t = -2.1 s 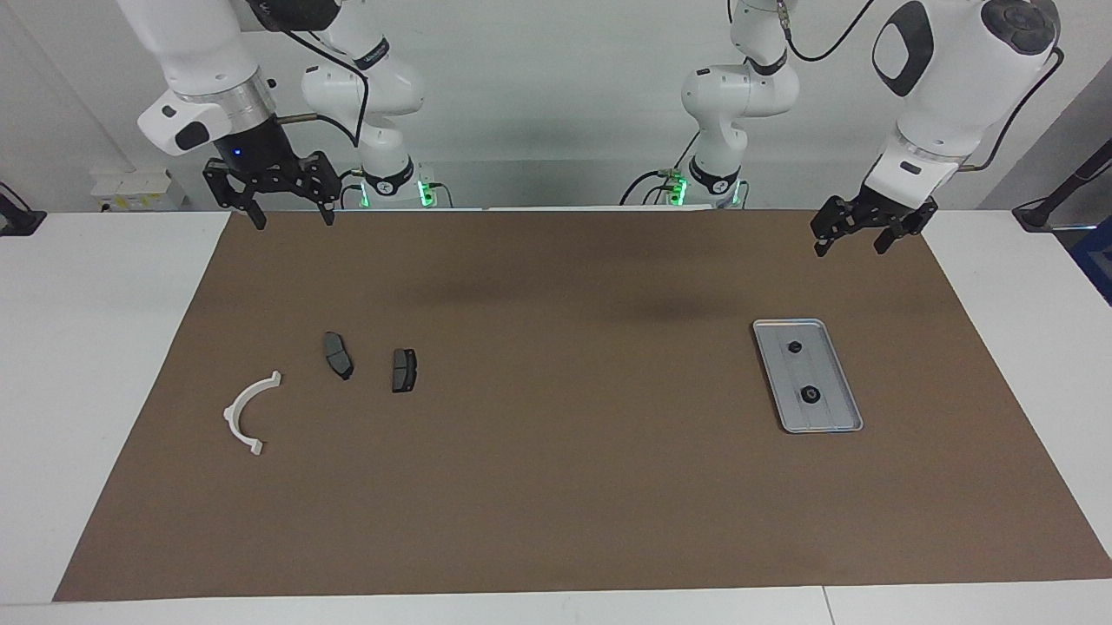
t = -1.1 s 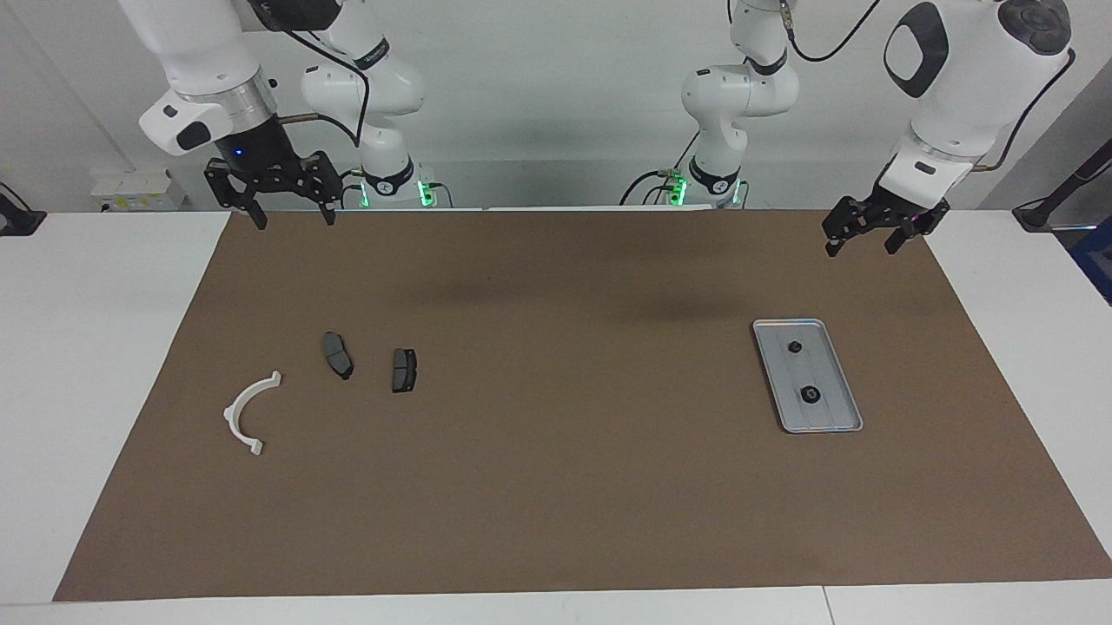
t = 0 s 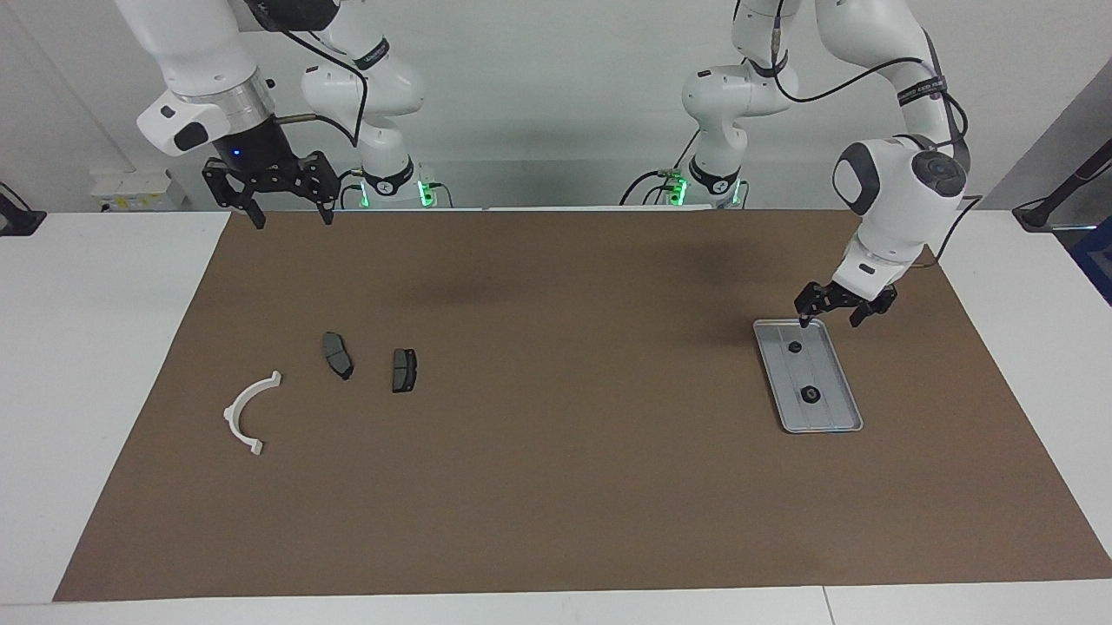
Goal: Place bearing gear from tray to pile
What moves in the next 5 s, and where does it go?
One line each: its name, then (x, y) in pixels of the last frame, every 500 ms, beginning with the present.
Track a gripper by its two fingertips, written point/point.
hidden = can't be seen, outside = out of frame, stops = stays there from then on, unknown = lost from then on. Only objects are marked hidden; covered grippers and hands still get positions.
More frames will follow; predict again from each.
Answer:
small black bearing gear: (794, 345) (794, 345) (794, 345) (794, 345) (794, 345) (794, 345) (795, 346) (816, 349) (735, 347) (626, 341) (590, 368)
robot's left gripper: (806, 325)/(853, 324) (791, 341)/(836, 340) (783, 345)/(827, 344) (775, 345)/(819, 345) (772, 344)/(816, 344) (776, 346)/(807, 346) (788, 349)/(799, 349) (811, 348)/(823, 348) (730, 347)/(742, 345) (615, 341)/(626, 338) (585, 370)/(595, 366)

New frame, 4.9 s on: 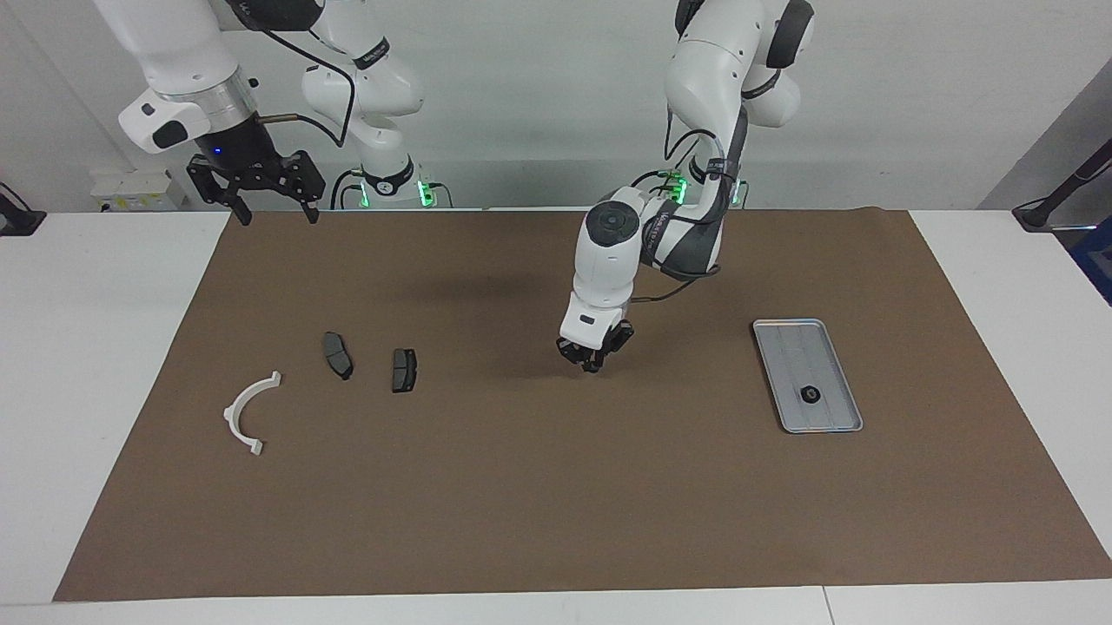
robot's left gripper: (585, 369)/(596, 366) (578, 368)/(589, 364) (573, 366)/(587, 362) (570, 372)/(609, 359) (689, 364)/(733, 352) (838, 342)/(885, 338) (855, 363)/(900, 361) (811, 380)/(853, 380) (789, 380)/(831, 381) (789, 383)/(831, 385) (789, 390)/(831, 391)
robot's right gripper: (250, 220)/(312, 219) (249, 220)/(312, 219) (249, 220)/(312, 219) (251, 221)/(313, 219) (256, 223)/(318, 221) (309, 235)/(367, 235) (383, 252)/(436, 255) (459, 285)/(508, 292) (516, 313)/(561, 322) (563, 335)/(606, 349) (564, 357)/(607, 373)

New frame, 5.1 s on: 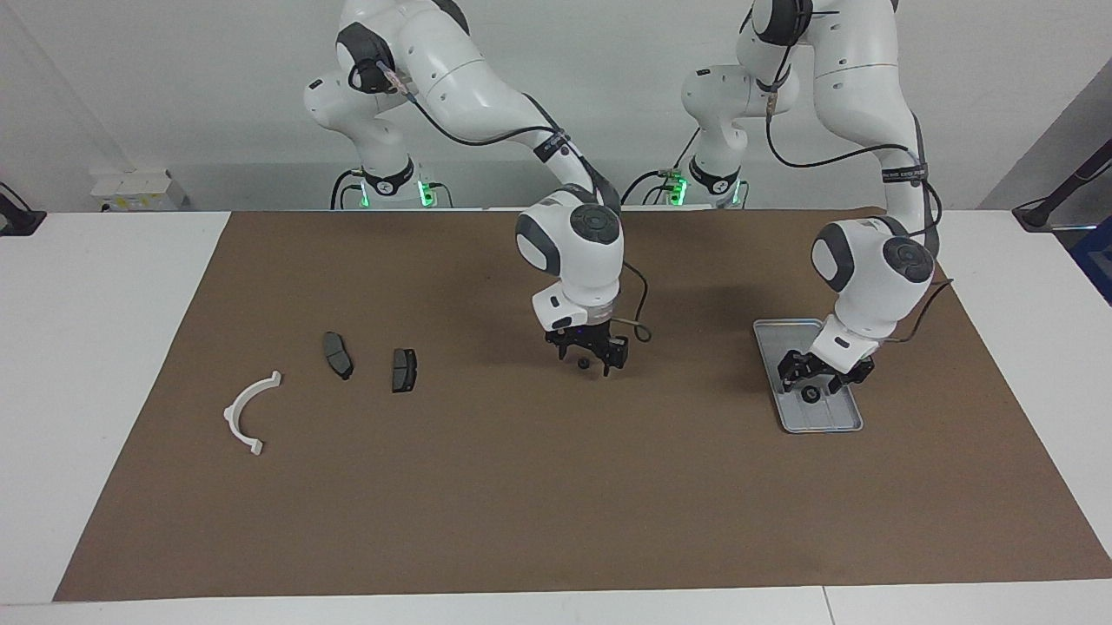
small black bearing gear: (584, 363) (584, 363) (584, 363) (584, 363) (580, 359) (535, 342) (431, 326) (330, 335) (300, 365) (313, 403) (316, 420)
larger black bearing gear: (810, 394) (810, 394) (810, 394) (822, 392) (848, 386) (839, 385) (791, 385) (708, 376) (609, 366) (585, 382) (583, 384)
robot's left gripper: (789, 390)/(831, 391) (793, 392)/(827, 393) (801, 394)/(818, 395) (814, 391)/(831, 392) (837, 383)/(855, 384) (842, 382)/(860, 383) (792, 386)/(810, 385) (695, 375)/(712, 371) (594, 370)/(611, 366) (573, 387)/(588, 382) (573, 388)/(589, 382)
robot's right gripper: (564, 358)/(605, 374) (564, 359)/(603, 374) (568, 361)/(598, 373) (577, 366)/(587, 370) (575, 364)/(585, 368) (535, 347)/(547, 350) (419, 325)/(433, 325) (325, 333)/(340, 330) (291, 370)/(306, 368) (307, 408)/(321, 405) (310, 426)/(323, 424)

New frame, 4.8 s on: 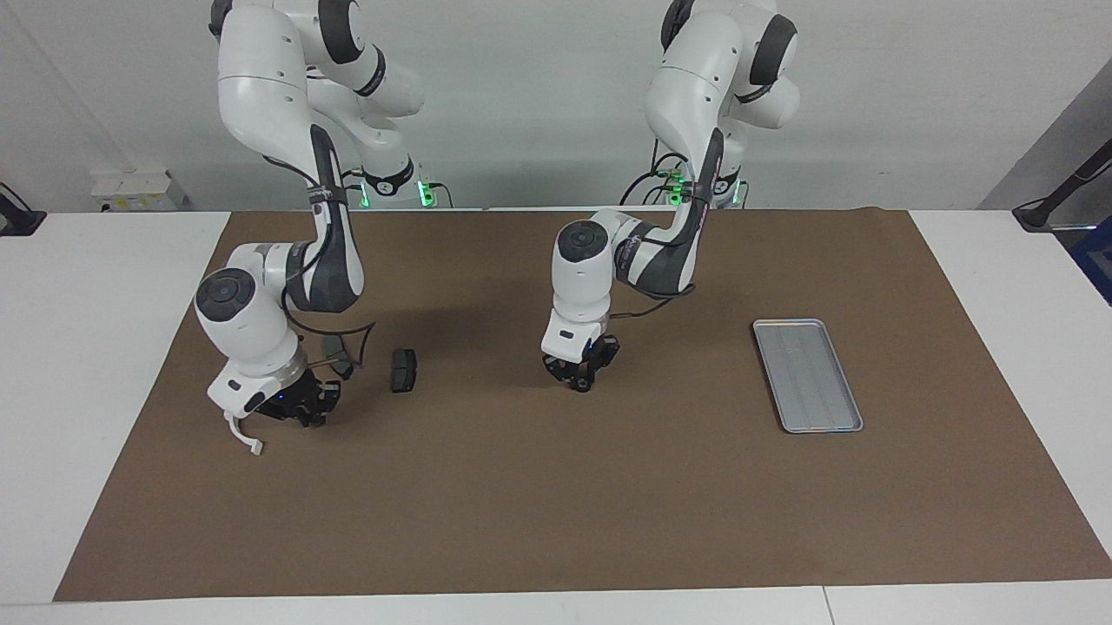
robot's left gripper: (572, 387)/(588, 382) (579, 393)/(606, 384) (655, 365)/(704, 349) (845, 323)/(899, 312) (869, 246)/(926, 238) (850, 240)/(908, 234) (839, 242)/(896, 237) (832, 231)/(888, 226) stops
robot's right gripper: (307, 423)/(320, 421) (310, 427)/(323, 424) (298, 425)/(332, 419) (277, 383)/(334, 373) (306, 320)/(366, 313) (411, 269)/(467, 276) (502, 270)/(552, 281) (532, 308)/(580, 319) (560, 341)/(606, 353) (562, 369)/(606, 382) (564, 374)/(609, 386)

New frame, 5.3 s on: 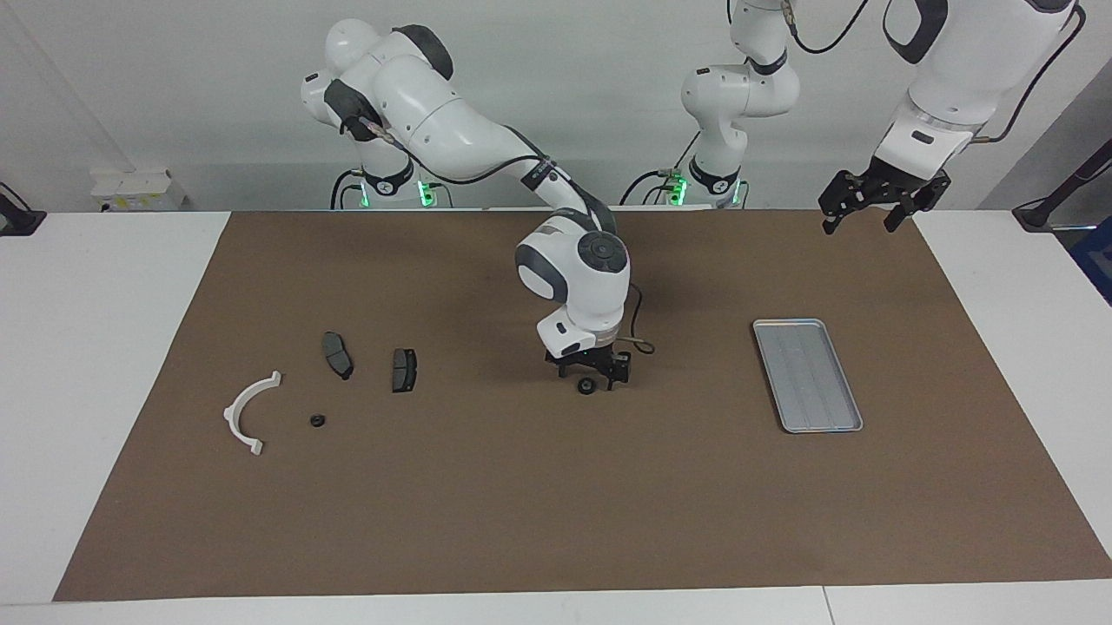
larger black bearing gear: (586, 385) (586, 385) (585, 385) (563, 383) (495, 361) (401, 371) (368, 402) (373, 420) (374, 425) stops
robot's right gripper: (564, 376)/(608, 388) (569, 380)/(603, 390) (577, 384)/(594, 389) (558, 385)/(575, 390) (490, 353)/(510, 357) (380, 364)/(402, 363) (352, 407)/(372, 403) (364, 420)/(383, 417) (363, 430)/(382, 426) (350, 430)/(392, 422) (330, 413)/(384, 404)

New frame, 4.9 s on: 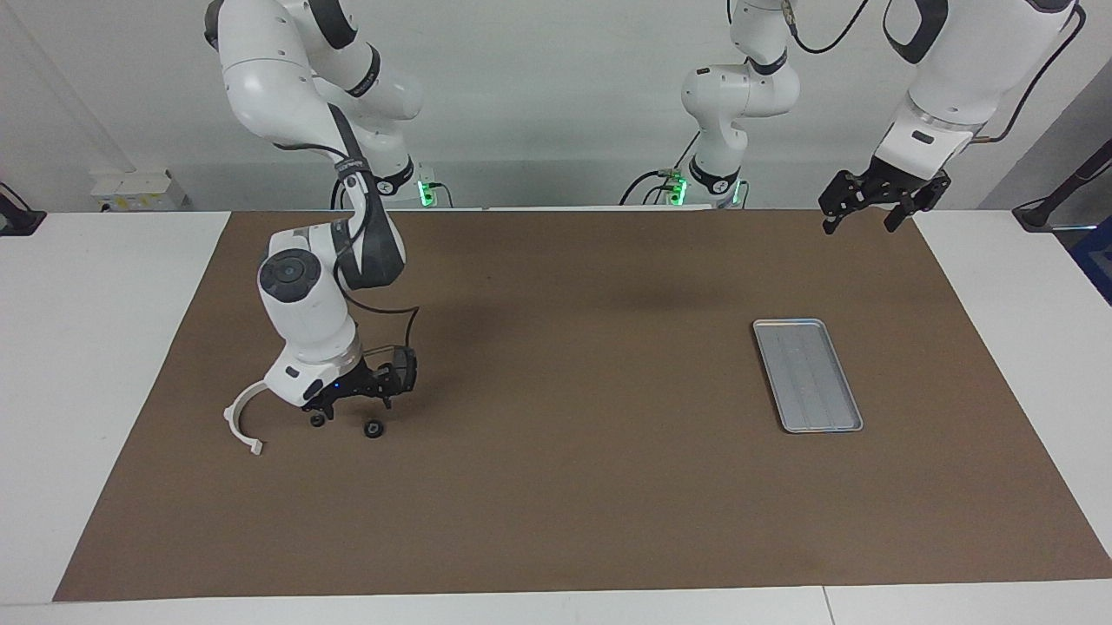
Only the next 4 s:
robot's right gripper: (332, 415)/(385, 406) (322, 403)/(377, 395) (309, 373)/(367, 365) (275, 280)/(338, 272) (272, 229)/(335, 221) stops

